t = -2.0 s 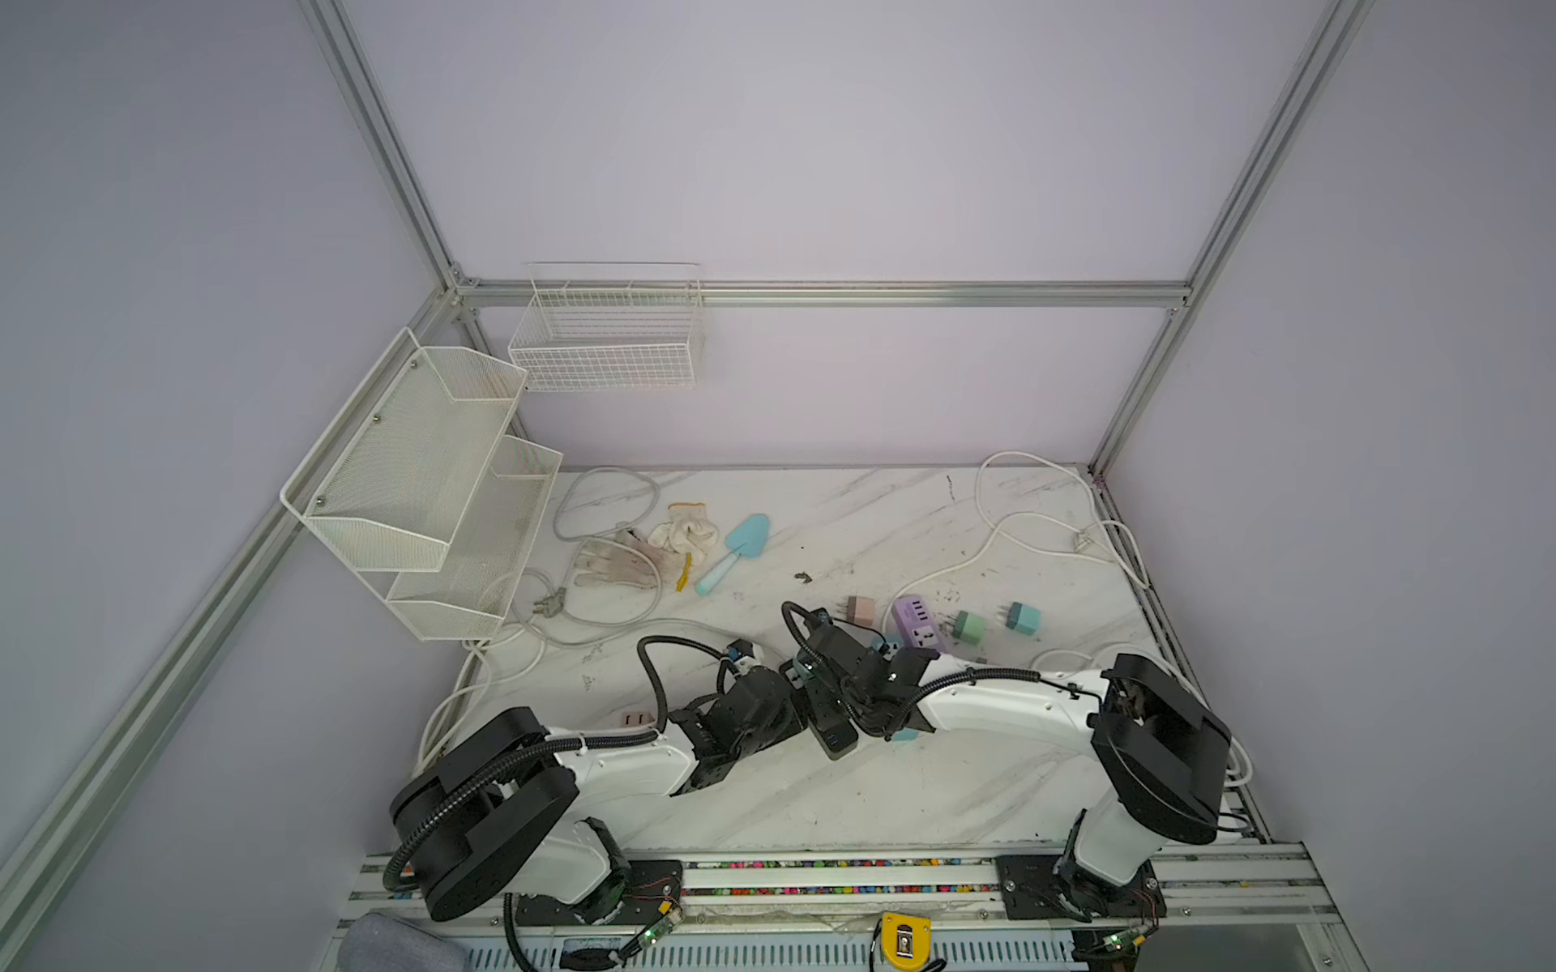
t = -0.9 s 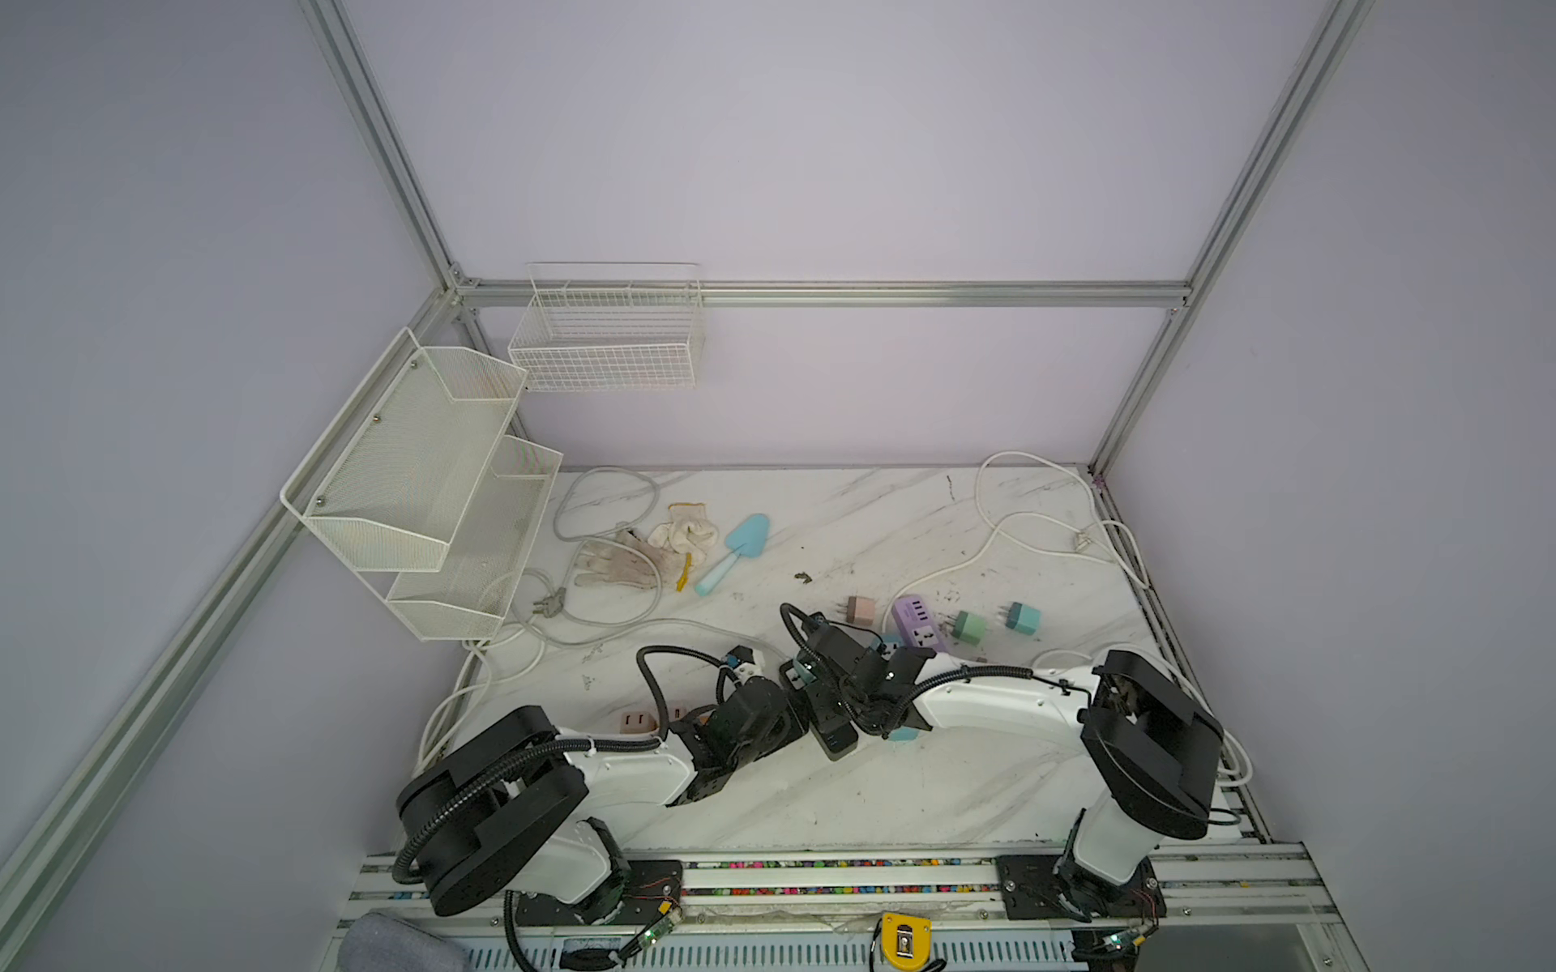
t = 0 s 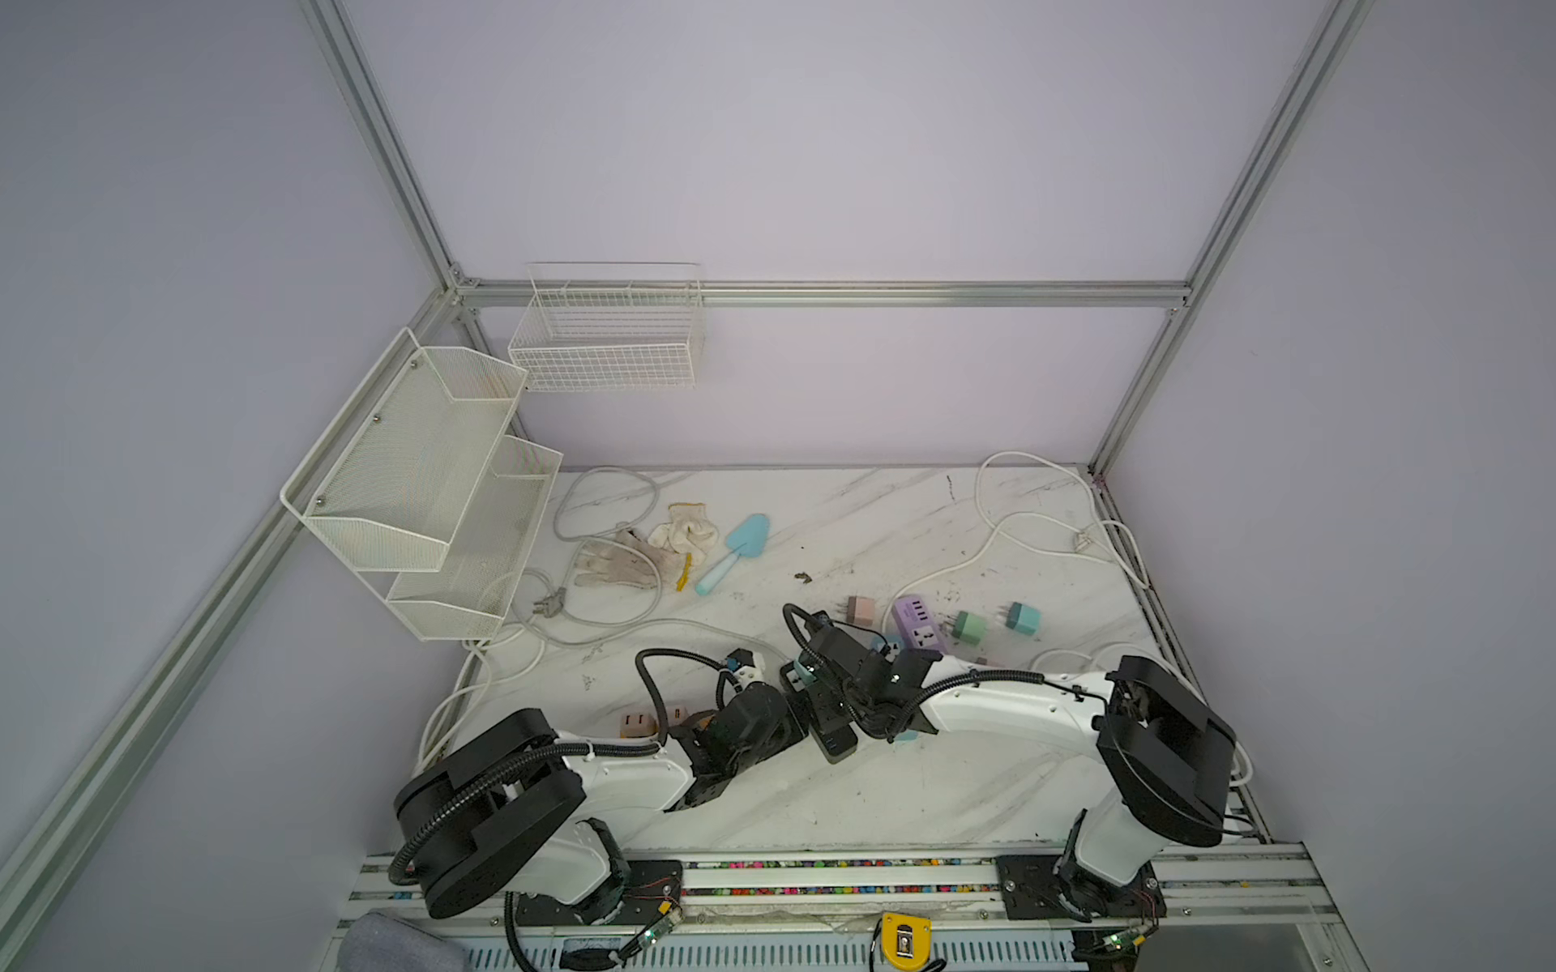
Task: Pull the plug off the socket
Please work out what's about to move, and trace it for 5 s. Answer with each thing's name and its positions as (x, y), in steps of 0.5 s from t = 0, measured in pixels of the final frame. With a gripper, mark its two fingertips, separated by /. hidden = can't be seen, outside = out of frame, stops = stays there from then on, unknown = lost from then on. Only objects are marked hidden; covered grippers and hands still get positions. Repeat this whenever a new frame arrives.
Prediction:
robot's left gripper: (800, 717)/(809, 712) (796, 718)/(808, 712) (788, 713)/(806, 708) (768, 693)/(788, 687) (753, 694)/(776, 686) (751, 696)/(776, 688) (752, 700)/(777, 693) (750, 700)/(777, 693) (750, 698)/(777, 690) (760, 695)/(782, 687) (765, 694)/(785, 685)
robot's right gripper: (814, 697)/(830, 690) (828, 667)/(844, 661) (841, 658)/(856, 655) (836, 641)/(850, 642) (824, 650)/(838, 652) (820, 653)/(833, 655) (820, 650)/(837, 652) (823, 638)/(856, 643) (829, 638)/(868, 638) (805, 672)/(845, 660) (798, 681)/(834, 667)

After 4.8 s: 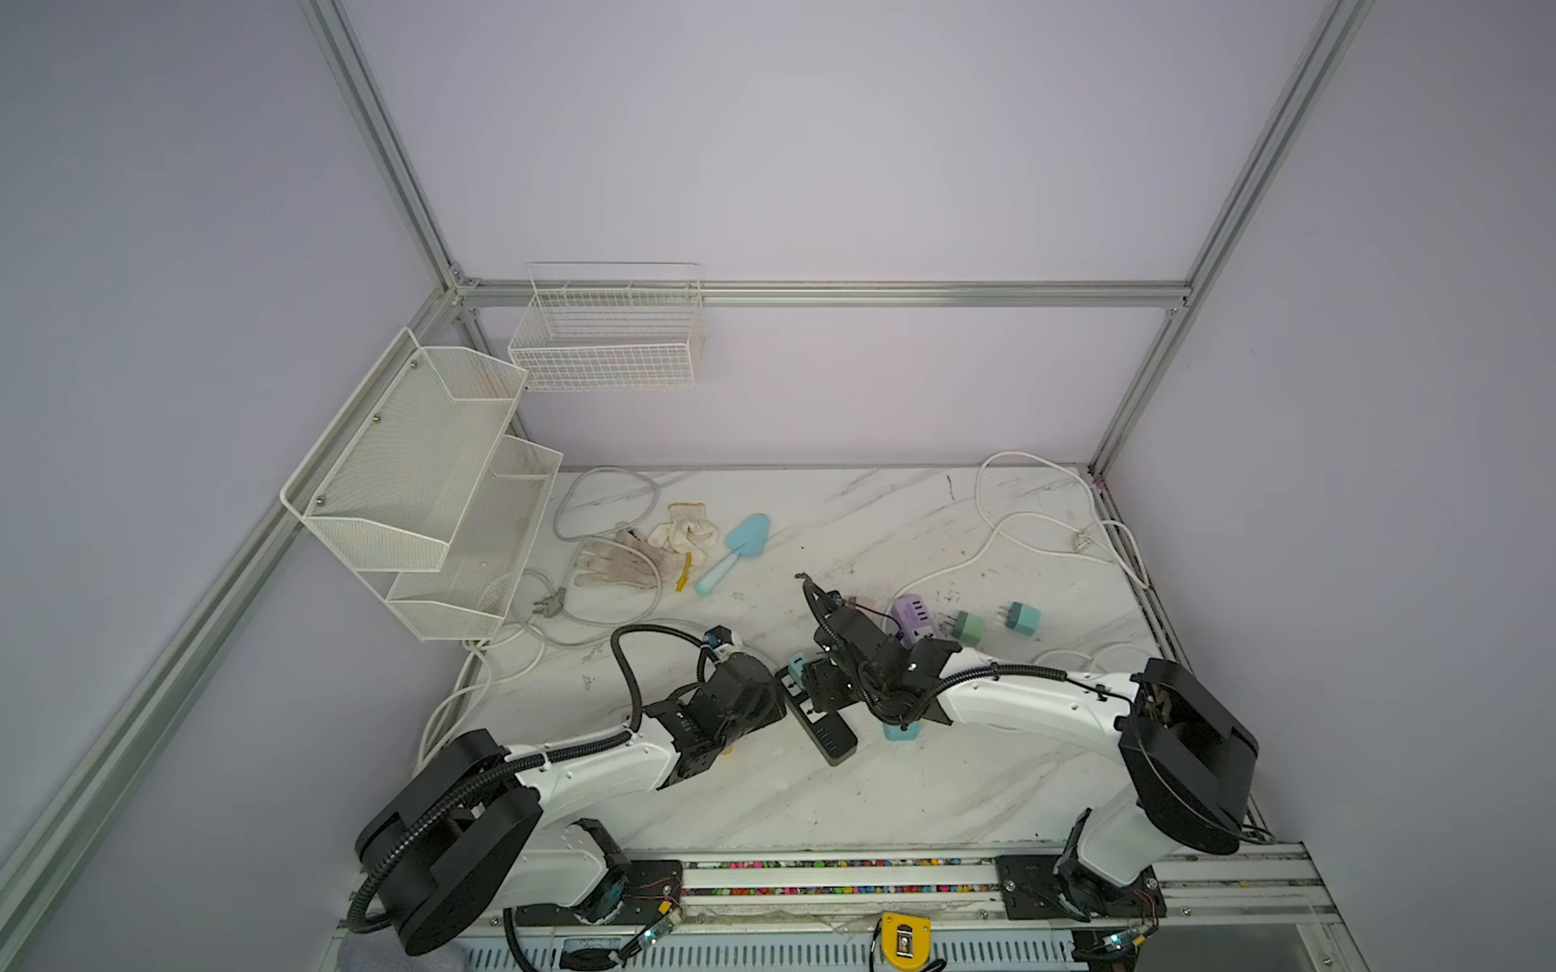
teal plug: (802, 671) (802, 671) (802, 671) hidden hidden hidden hidden hidden (820, 656) (861, 669) (865, 682)
robot's left gripper: (762, 695)/(783, 686) (774, 692)/(790, 683) (779, 693)/(792, 686) (781, 695)/(794, 688) (782, 696)/(795, 689) (784, 698)/(797, 691) (787, 702)/(799, 695) (787, 703)/(799, 696) (786, 705)/(799, 698) (795, 699)/(809, 693) (801, 709)/(818, 705)
robot's right gripper: (803, 681)/(839, 668) (796, 682)/(829, 667) (793, 680)/(819, 668) (794, 681)/(810, 672) (792, 683)/(807, 675) (793, 684)/(808, 675) (794, 684)/(810, 675) (793, 676)/(809, 668) (805, 666)/(821, 660) (861, 669)/(877, 667) (854, 689)/(868, 689)

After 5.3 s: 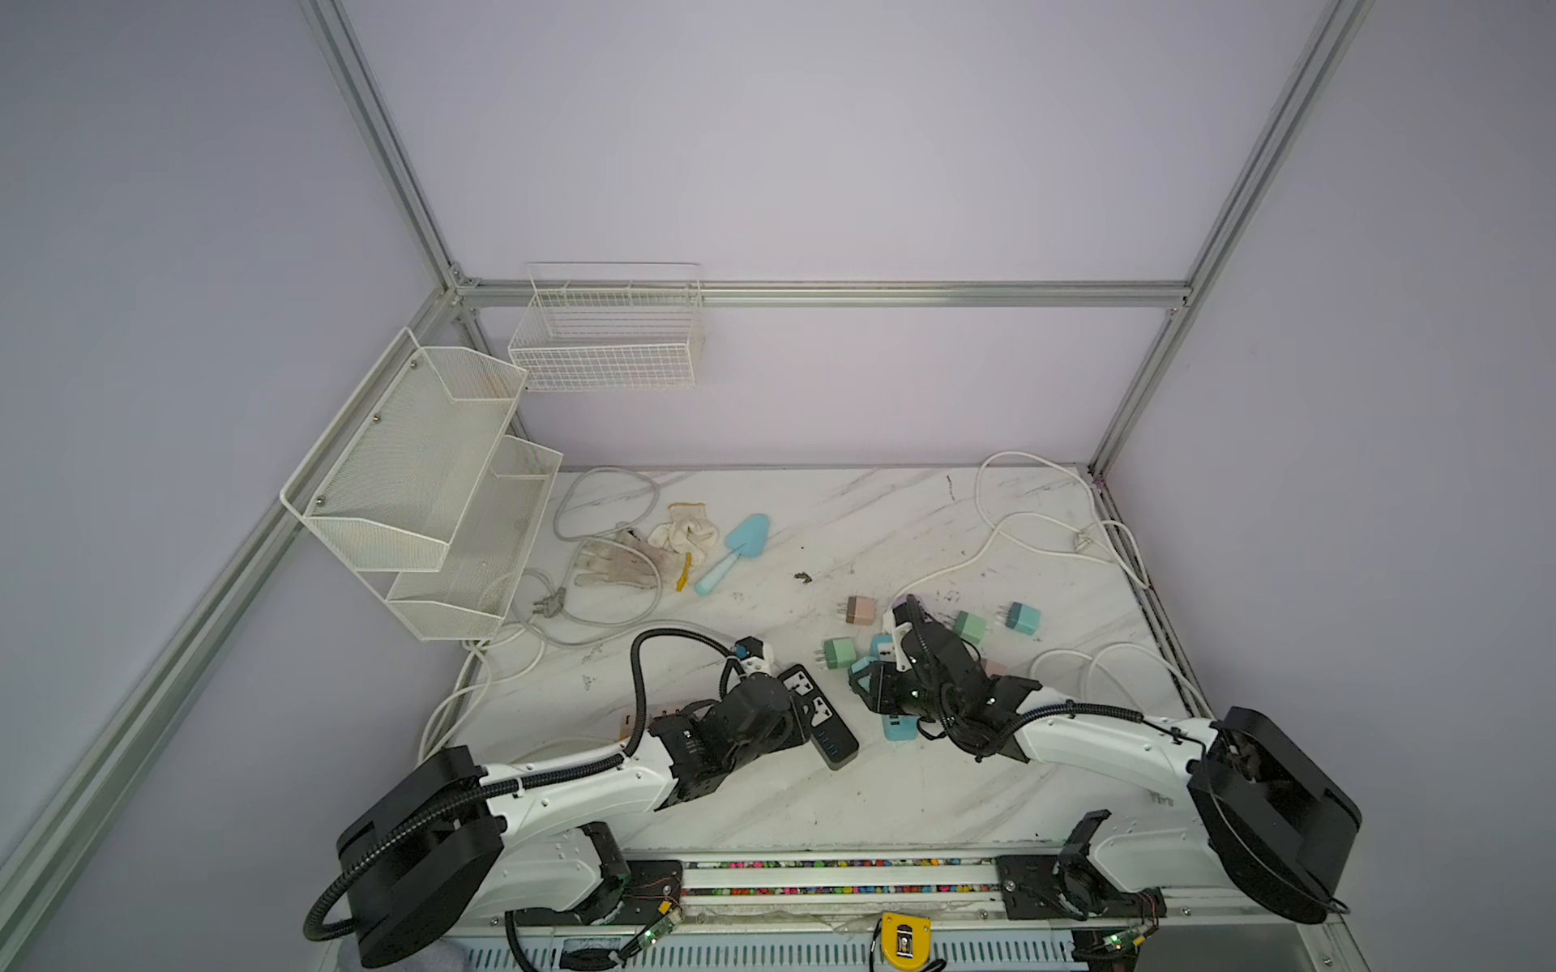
orange power strip: hidden hidden hidden hidden (673, 734) (673, 734) (674, 733) (675, 728) (676, 723) (702, 716) (745, 709)
pink plug: hidden hidden hidden hidden hidden hidden (674, 716) (675, 709) (676, 702) (704, 694) (753, 681)
pink plug: (637, 722) (637, 722) (637, 722) (637, 722) (637, 722) hidden hidden hidden (644, 688) (678, 676) (735, 658)
robot's left gripper: (796, 711)/(814, 706) (789, 709)/(809, 703) (785, 710)/(806, 704) (772, 709)/(795, 702) (732, 710)/(759, 703) (676, 733)/(708, 725) (652, 747)/(687, 736) (644, 750)/(679, 738) (640, 750)/(676, 736) (641, 748)/(678, 733) (660, 735)/(697, 721)
robot's right gripper: (851, 681)/(865, 682) (842, 689)/(855, 691) (837, 687)/(854, 689) (843, 682)/(872, 683) (811, 677)/(845, 665) (751, 740)/(784, 707) (712, 758)/(741, 717) (691, 762)/(716, 717) (692, 756)/(709, 723) (718, 746)/(737, 719) (756, 736)/(781, 716)

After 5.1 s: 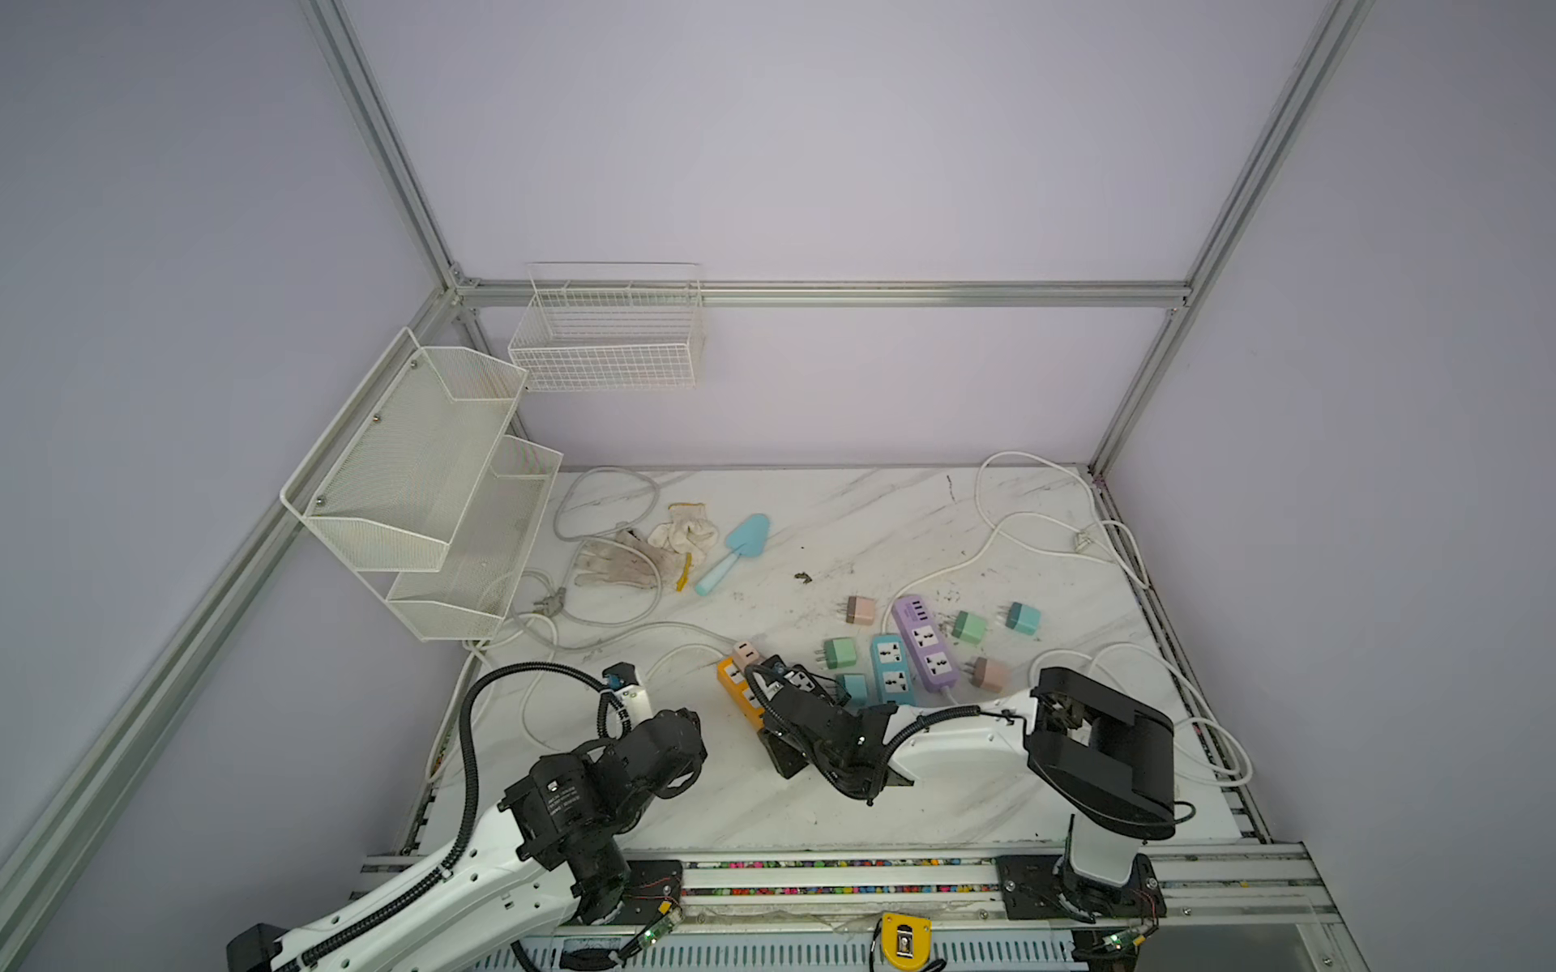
robot's left gripper: (662, 733)/(698, 718) (672, 732)/(706, 716) (681, 724)/(715, 710) (705, 707)/(737, 693) (723, 704)/(748, 691) (728, 709)/(750, 696) (731, 719)/(751, 706) stops
robot's right gripper: (762, 735)/(788, 717) (765, 747)/(792, 731) (760, 748)/(796, 728) (753, 725)/(794, 705) (764, 701)/(798, 687) (759, 698)/(787, 685) (759, 705)/(782, 693) stops

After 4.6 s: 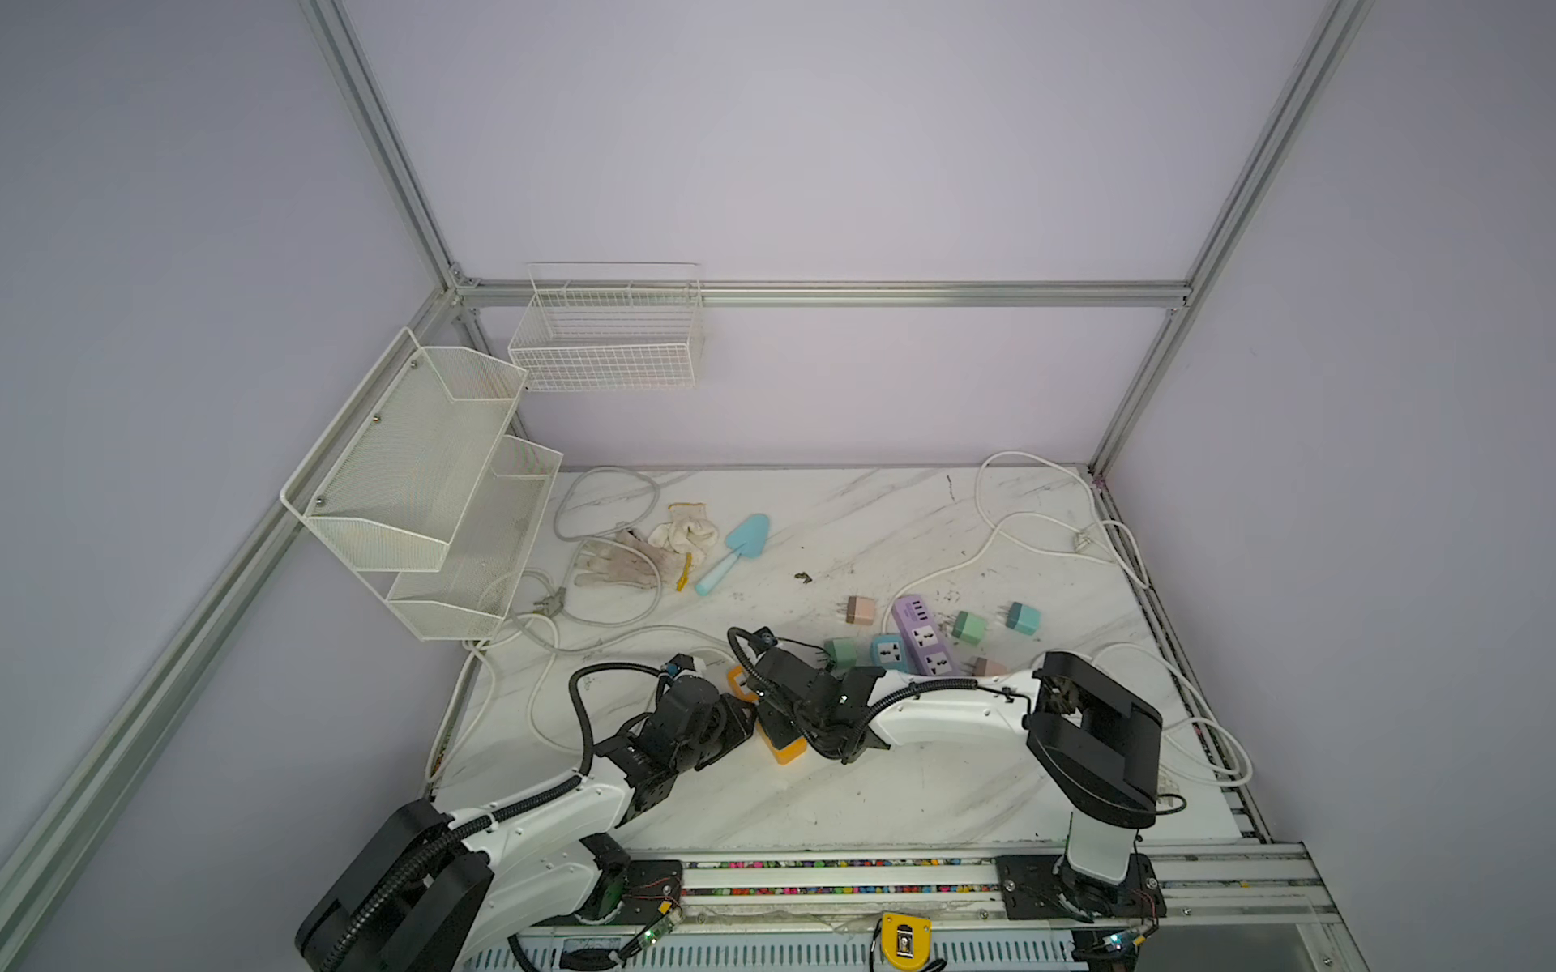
pink plug: hidden hidden hidden (793, 673) (853, 688) (906, 688) (925, 698) (936, 712) stops
robot's right gripper: (763, 710)/(778, 700) (763, 710)/(778, 699) (762, 693)/(777, 684) (772, 686)/(788, 677) (839, 692)/(854, 689) (892, 699)/(906, 700) (925, 701)/(939, 707) (924, 711)/(939, 718) (925, 712)/(939, 719) (923, 707)/(954, 724) (924, 662)/(966, 682)

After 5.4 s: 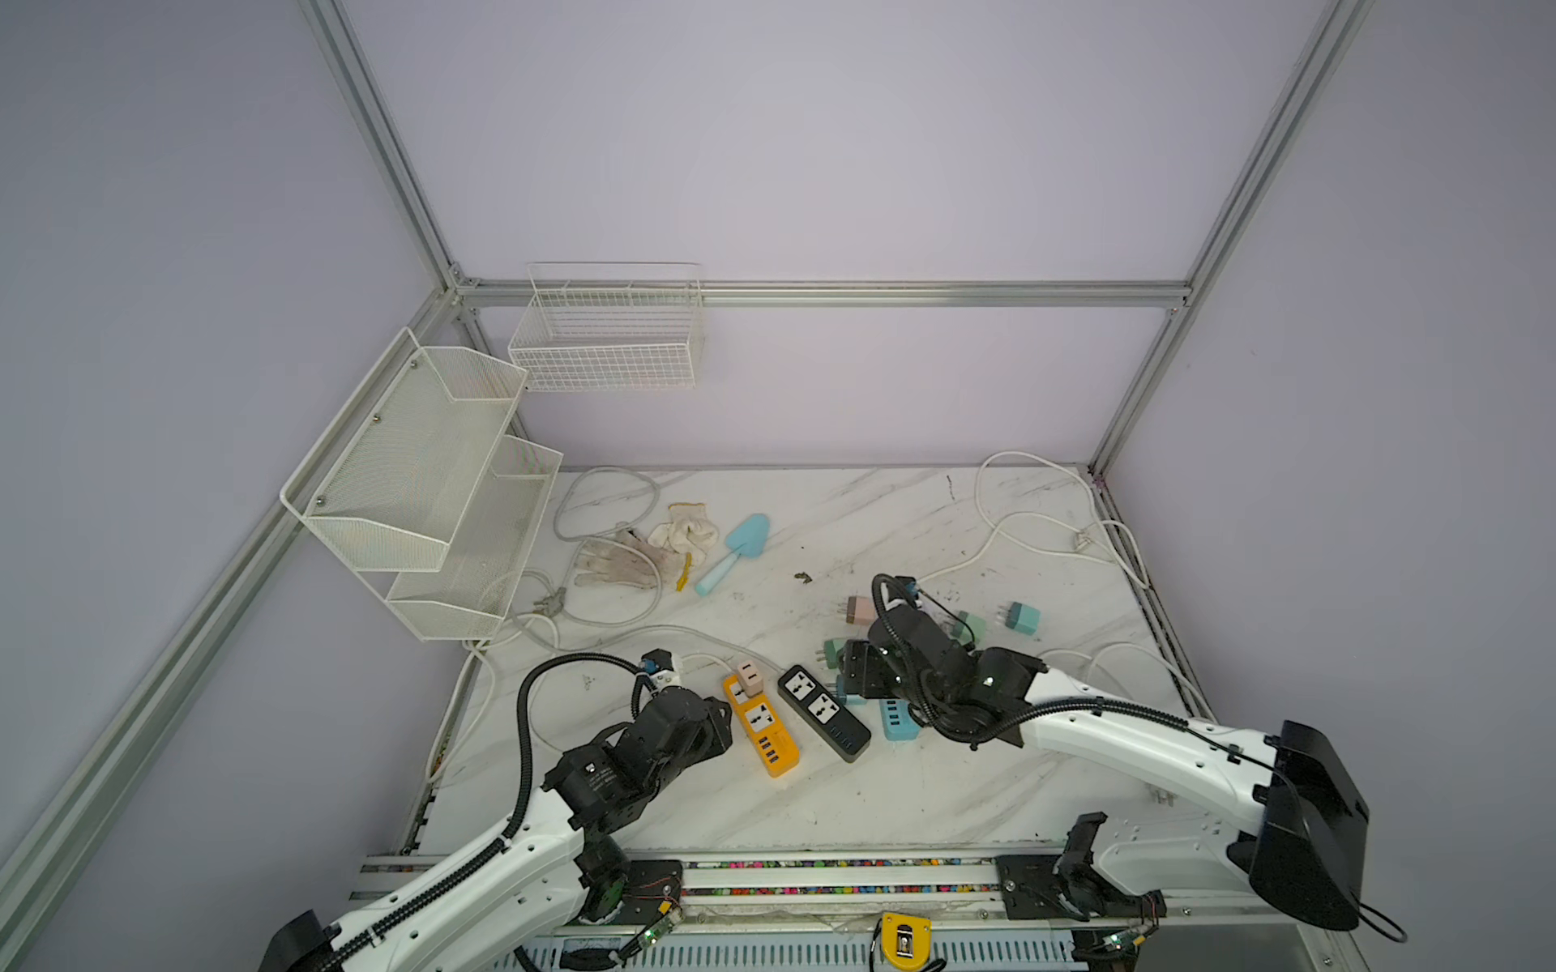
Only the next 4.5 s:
pink plug: (749, 676) (749, 676) hidden hidden hidden hidden hidden hidden hidden (832, 663)
robot's right gripper: (837, 657)/(886, 658) (753, 694)/(802, 677) (737, 704)/(780, 686) (735, 702)/(771, 687) (734, 694)/(764, 680) (738, 691)/(754, 683) (738, 690)/(754, 682) (738, 683)/(754, 676) (741, 680)/(757, 673) (801, 678)/(817, 674)

